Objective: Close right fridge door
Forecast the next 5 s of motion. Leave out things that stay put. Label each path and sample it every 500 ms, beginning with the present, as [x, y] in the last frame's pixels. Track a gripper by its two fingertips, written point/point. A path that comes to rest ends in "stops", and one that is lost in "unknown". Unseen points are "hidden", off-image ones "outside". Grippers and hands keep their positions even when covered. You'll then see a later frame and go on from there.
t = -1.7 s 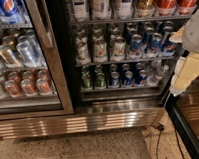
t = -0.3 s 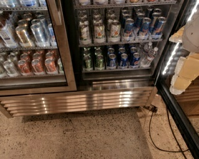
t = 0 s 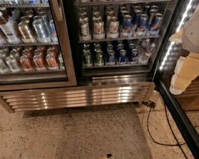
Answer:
glass fridge door with steel frame: [182, 74] [166, 62] [145, 56] [122, 54] [98, 51] [86, 53] [74, 55] [85, 58] [89, 58] stops
robot gripper: [170, 39]/[174, 93] [170, 39]/[175, 93] [170, 39]/[175, 93] [170, 39]/[174, 93] [170, 39]/[174, 93] [170, 39]/[174, 93] [170, 39]/[174, 93] [169, 39]/[173, 93] [170, 39]/[173, 92] [171, 38]/[172, 92] [169, 45]/[169, 84]

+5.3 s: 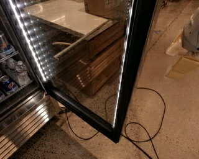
glass fridge door with steel frame: [89, 58] [89, 58] [89, 58] [89, 58] [89, 58] [89, 58] [89, 58] [89, 58] [89, 58] [89, 58] [113, 59]
robot gripper: [166, 53]/[166, 77] [165, 62]/[166, 68] [163, 60]/[164, 63] [159, 56]/[161, 60] [158, 55]/[159, 58] [155, 45]/[156, 48] [153, 40]/[155, 43] [150, 36]/[152, 39] [146, 30]/[148, 33] [141, 41]/[144, 44] [139, 45]/[142, 48]

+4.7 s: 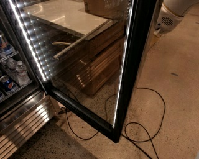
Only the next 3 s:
glass fridge door with steel frame: [89, 58] [125, 60] [146, 64] [125, 57] [127, 55] [141, 56] [154, 57]
robot gripper: [139, 45]/[142, 48] [139, 45]/[142, 48] [132, 48]/[136, 49] [137, 45]/[141, 48] [139, 45]/[142, 48] [139, 46]/[142, 49] [138, 48]/[141, 51]

